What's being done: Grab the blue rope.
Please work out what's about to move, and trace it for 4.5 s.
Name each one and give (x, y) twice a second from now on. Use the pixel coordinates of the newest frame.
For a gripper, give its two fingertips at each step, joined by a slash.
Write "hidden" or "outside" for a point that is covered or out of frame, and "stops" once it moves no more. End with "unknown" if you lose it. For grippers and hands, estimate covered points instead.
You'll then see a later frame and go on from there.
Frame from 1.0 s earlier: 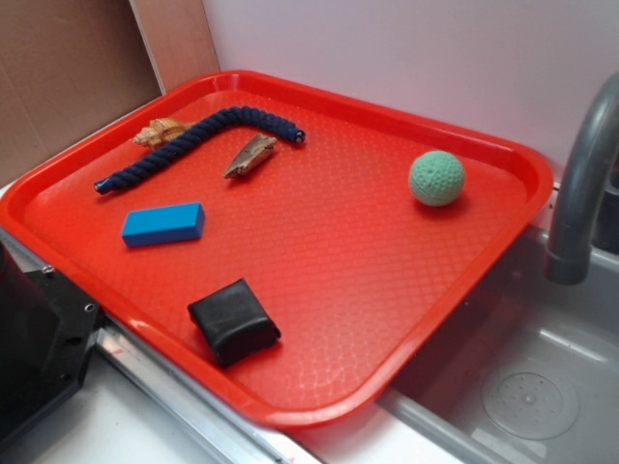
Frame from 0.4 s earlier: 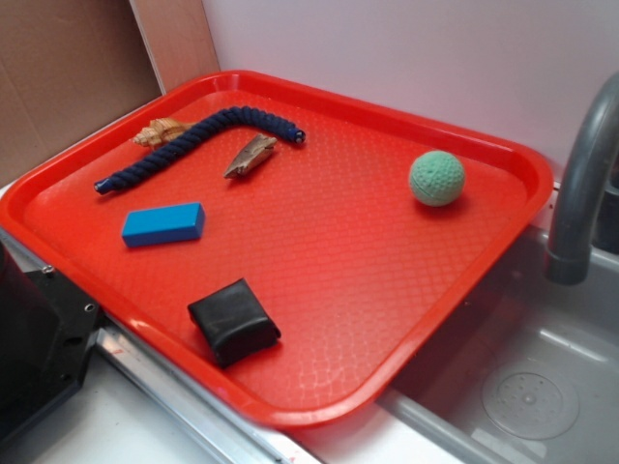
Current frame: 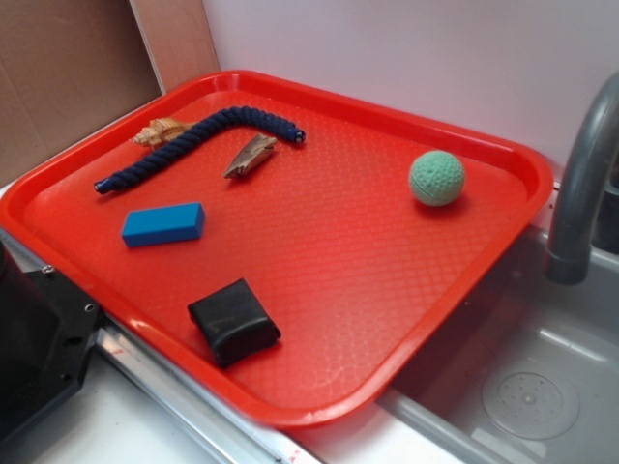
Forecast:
dark blue rope: (196, 138) (196, 138) (196, 138) (196, 138) (196, 138) (196, 138) (195, 134) (194, 130) (189, 136) (185, 55)
tan spiral seashell: (164, 132) (164, 132) (164, 132) (164, 132) (164, 132) (164, 132) (160, 129) stops
black robot gripper: outside outside (169, 19)/(184, 3) (173, 52)/(191, 32) (183, 103)/(204, 75) (193, 142)/(214, 110) (201, 139)/(215, 113) (209, 135)/(216, 115) (205, 141)/(210, 124) (180, 32)/(187, 21)

